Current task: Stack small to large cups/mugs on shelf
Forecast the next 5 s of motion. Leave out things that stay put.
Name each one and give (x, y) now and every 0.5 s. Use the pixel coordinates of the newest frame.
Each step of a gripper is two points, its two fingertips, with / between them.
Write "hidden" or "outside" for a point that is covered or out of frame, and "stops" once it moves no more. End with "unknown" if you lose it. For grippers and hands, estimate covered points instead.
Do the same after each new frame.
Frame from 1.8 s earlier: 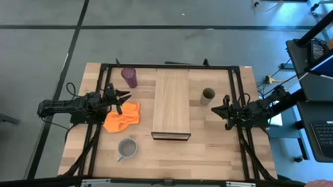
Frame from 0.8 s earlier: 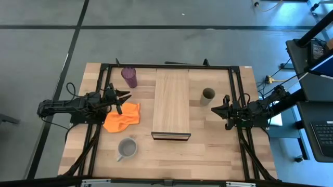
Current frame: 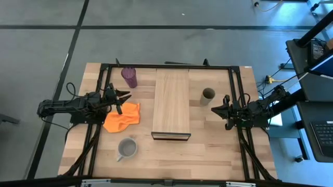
robot's right gripper: (211, 110)/(211, 109) (211, 110)/(211, 109) (212, 109)/(212, 108) (213, 109)/(212, 108) (213, 108)/(213, 107) (219, 102)/(219, 101) (226, 91)/(227, 90) (232, 85)/(232, 84) stops

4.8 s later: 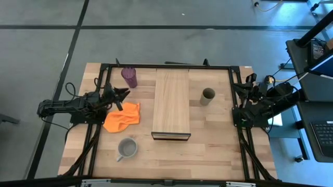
robot's left gripper: (129, 89)/(130, 91) (128, 87)/(129, 88) (126, 84)/(126, 85) (125, 82)/(125, 83) (125, 92)/(126, 94) (127, 117)/(127, 120) (126, 134)/(127, 138) (126, 138)/(127, 142) (127, 138)/(128, 142) (127, 138)/(128, 142) (128, 141)/(128, 142)

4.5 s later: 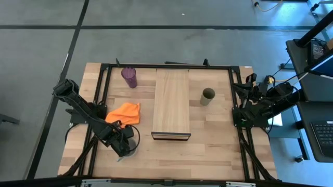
light gray mug: (127, 149) (129, 151) (130, 148) (132, 140) (138, 121) (151, 113) (161, 115) (165, 119) (168, 121) stops
robot's left gripper: (127, 138)/(128, 142) (128, 141)/(128, 142) (130, 142)/(130, 142) (132, 131)/(132, 131) (136, 107)/(136, 107) (154, 102)/(154, 102) (165, 104)/(165, 105) (171, 109)/(171, 109) (173, 111)/(173, 111) stops
robot's right gripper: (232, 85)/(232, 84) (232, 85)/(232, 84) (232, 85)/(232, 84) (231, 86)/(231, 85) (231, 86)/(231, 85) (230, 87)/(230, 86) (222, 96)/(222, 95) (218, 97)/(218, 96) (218, 96)/(218, 95) (215, 98)/(215, 97) (225, 89)/(225, 88)

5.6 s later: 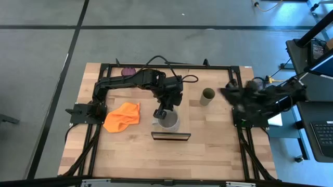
robot's left gripper: (173, 110)/(173, 110) (173, 108)/(173, 108) (174, 108)/(174, 108) (173, 108)/(173, 108) (177, 108)/(176, 110) (177, 107)/(176, 109) (179, 107)/(178, 109) (178, 109)/(178, 110) (180, 109)/(180, 110) (181, 109)/(180, 110) (178, 101)/(177, 102)
robot's right gripper: (218, 90)/(217, 89) (191, 110)/(192, 109) (183, 117)/(183, 116) (178, 120)/(179, 119) (178, 121)/(178, 120) (179, 122)/(179, 122) (182, 121)/(182, 121) (183, 115)/(183, 114) (184, 103)/(184, 103) (184, 97)/(185, 96) (185, 96)/(185, 95)

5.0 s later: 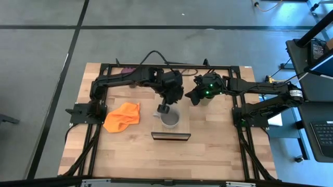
robot's left gripper: (178, 101)/(177, 102) (162, 99)/(161, 101) (158, 97)/(158, 98) (161, 96)/(160, 97) (160, 93)/(159, 94) (155, 86)/(155, 88) stops
robot's right gripper: (185, 96)/(185, 95) (185, 97)/(185, 97) (185, 98)/(186, 97) (182, 95)/(183, 95) (182, 84)/(182, 83) (186, 80)/(186, 79) (217, 79)/(218, 79) (216, 90)/(219, 89) (213, 92)/(217, 90) (211, 94)/(215, 92) (211, 94)/(213, 93)

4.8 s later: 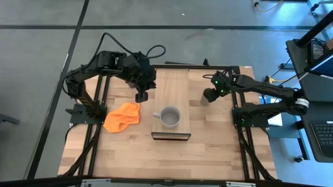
small taupe cup: (208, 97) (206, 97) (210, 88) (199, 83) (182, 90) (175, 93) (173, 94) stops
robot's left gripper: (156, 85)/(156, 87) (156, 85)/(156, 87) (155, 90)/(155, 92) (155, 90)/(155, 91) (143, 81)/(143, 83) (136, 88)/(137, 89) (133, 88)/(133, 89) (133, 86)/(133, 88) (131, 80)/(132, 81) (125, 74)/(126, 76) (120, 64)/(123, 67)
robot's right gripper: (211, 94)/(214, 93) (211, 92)/(212, 91) (215, 83)/(215, 83) (203, 76)/(203, 76) (184, 84)/(184, 83) (176, 87)/(176, 87) (173, 88)/(174, 86) (173, 88)/(174, 86) (174, 82)/(175, 80) (179, 67)/(181, 65) (189, 60)/(195, 55)

